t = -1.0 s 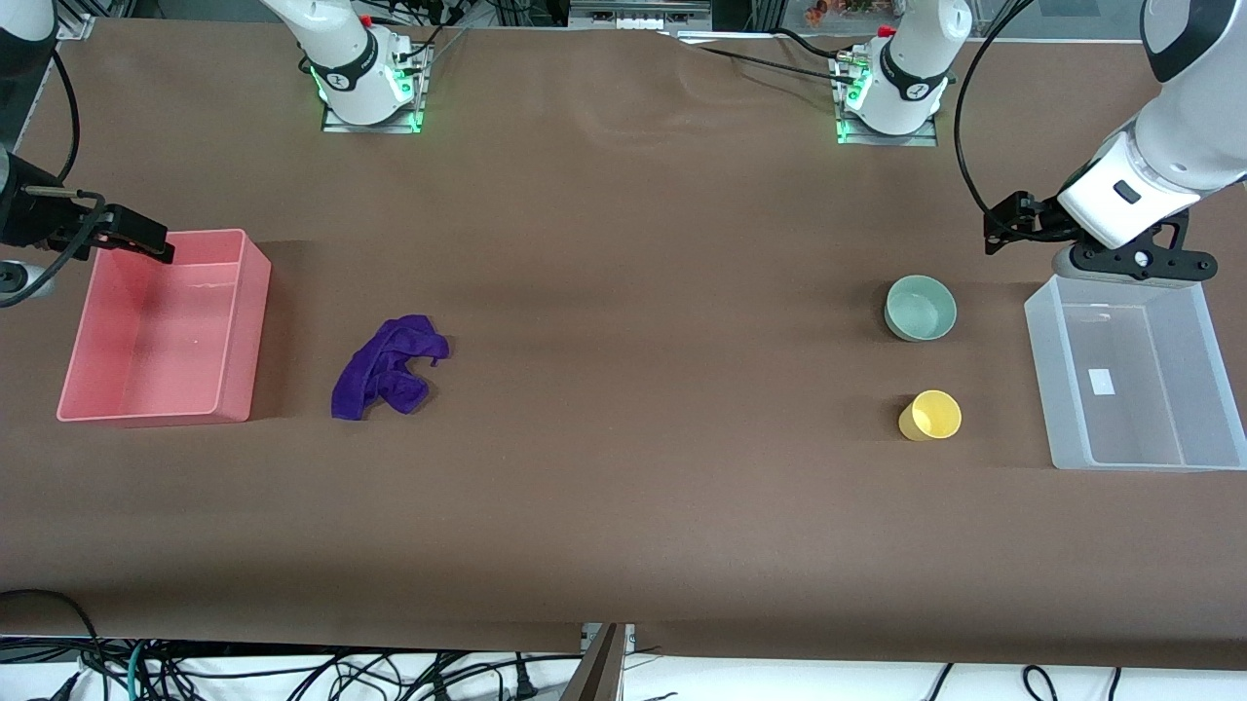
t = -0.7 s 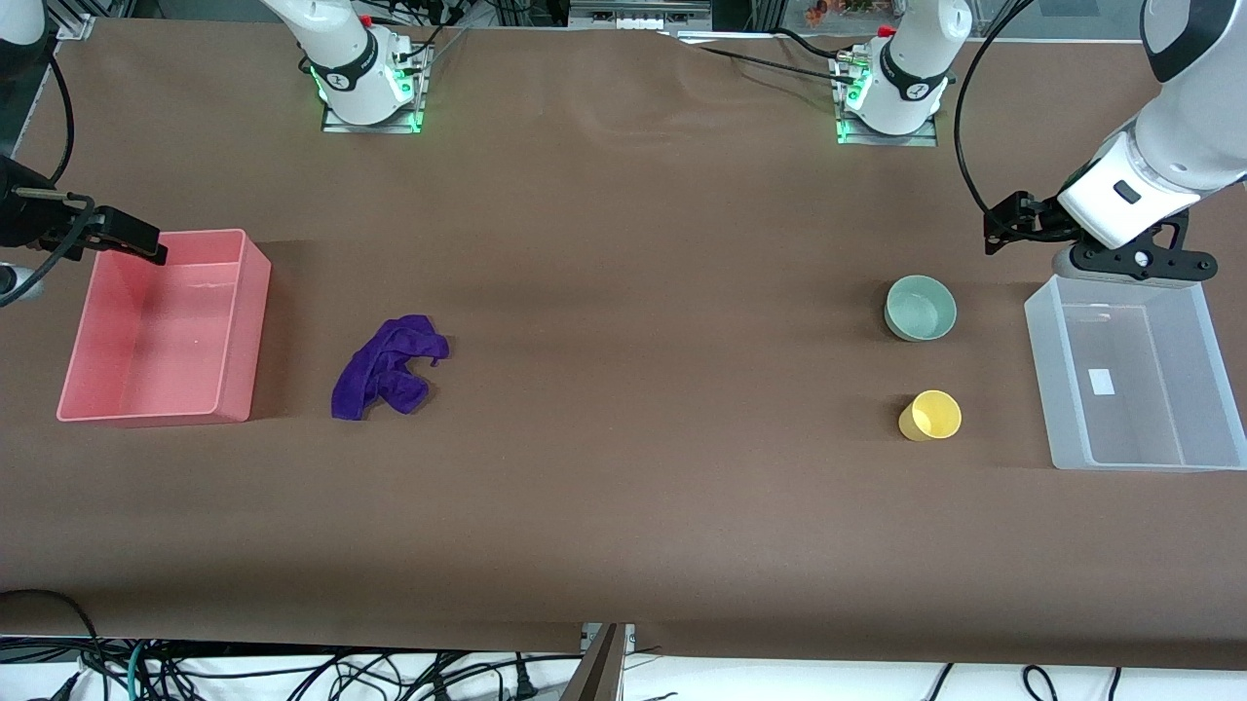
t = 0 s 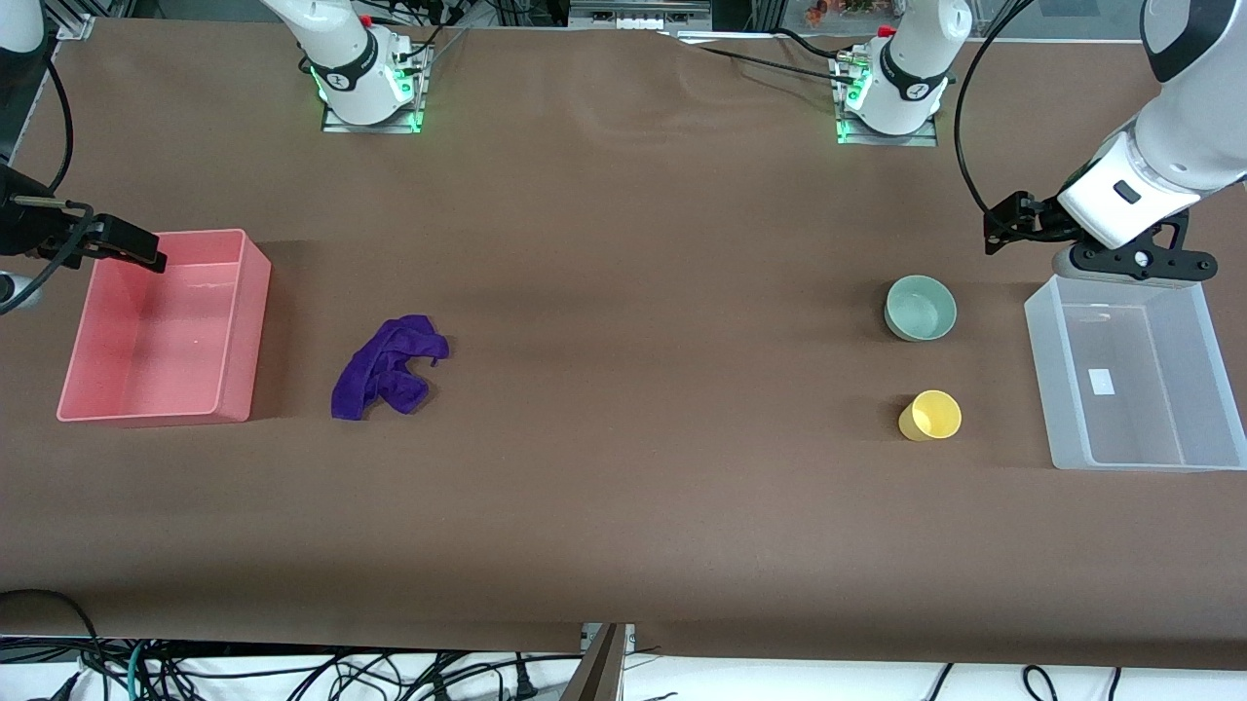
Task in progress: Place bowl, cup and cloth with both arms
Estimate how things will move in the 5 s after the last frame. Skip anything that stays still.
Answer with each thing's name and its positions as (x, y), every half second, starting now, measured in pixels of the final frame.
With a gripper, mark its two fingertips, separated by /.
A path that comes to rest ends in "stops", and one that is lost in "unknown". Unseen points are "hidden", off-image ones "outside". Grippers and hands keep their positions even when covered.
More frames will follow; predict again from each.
purple cloth: (388, 366) (388, 366) (388, 366) (388, 366) (388, 366) (388, 366) (391, 364) (393, 360) (294, 348) (160, 299) (168, 290)
green bowl: (920, 308) (920, 308) (920, 308) (920, 308) (920, 308) (920, 308) (916, 308) (959, 315) (1065, 331) (1106, 356) (1106, 369)
robot's left gripper: (990, 247)/(1065, 254) (988, 250)/(1062, 257) (981, 271)/(1050, 276) (952, 334)/(1014, 341) (944, 326)/(994, 349) (924, 311)/(960, 342) (928, 329)/(933, 334) (974, 344)/(975, 346) (1083, 365)/(1084, 367) (1124, 386)/(1125, 388) (1113, 394)/(1125, 409)
robot's right gripper: (82, 261)/(160, 264) (82, 261)/(159, 264) (83, 261)/(160, 264) (128, 287)/(200, 289) (267, 366)/(326, 361) (346, 401)/(398, 393) (357, 388)/(406, 380) (371, 386)/(389, 383) (272, 359)/(277, 358) (105, 307)/(110, 305) (149, 296)/(154, 294)

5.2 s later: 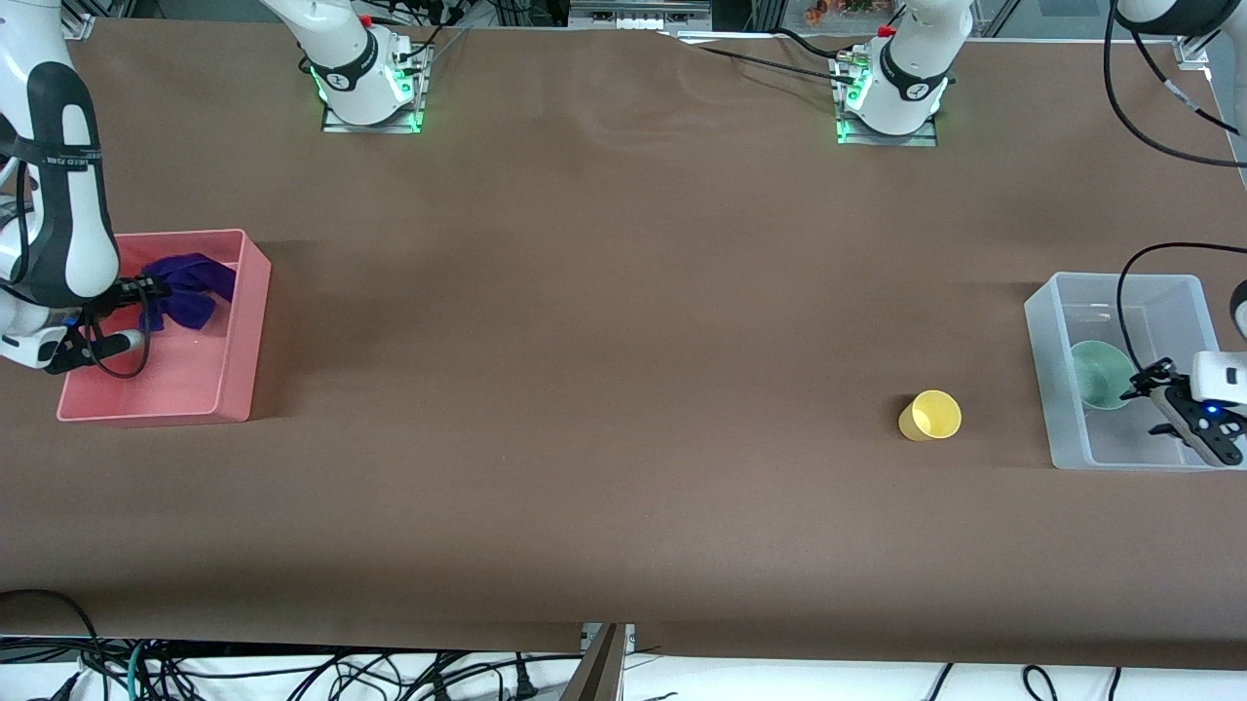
yellow cup: (931, 415) (931, 415) (931, 415) (938, 415) (990, 401) (1101, 376) (1116, 369) stops
robot's left gripper: (1125, 397)/(1152, 428) (1059, 402)/(1114, 439) (956, 414)/(1004, 430) (949, 426)/(960, 429) (996, 404)/(998, 405) (1148, 385)/(1150, 386) (1129, 381)/(1131, 382) (1116, 376)/(1146, 395) (1093, 334)/(1156, 364) (1041, 264)/(1112, 289) (1026, 272)/(1099, 294)
robot's right gripper: (154, 296)/(167, 291) (100, 318)/(158, 293) (125, 288)/(198, 270) (67, 264)/(150, 247) stops

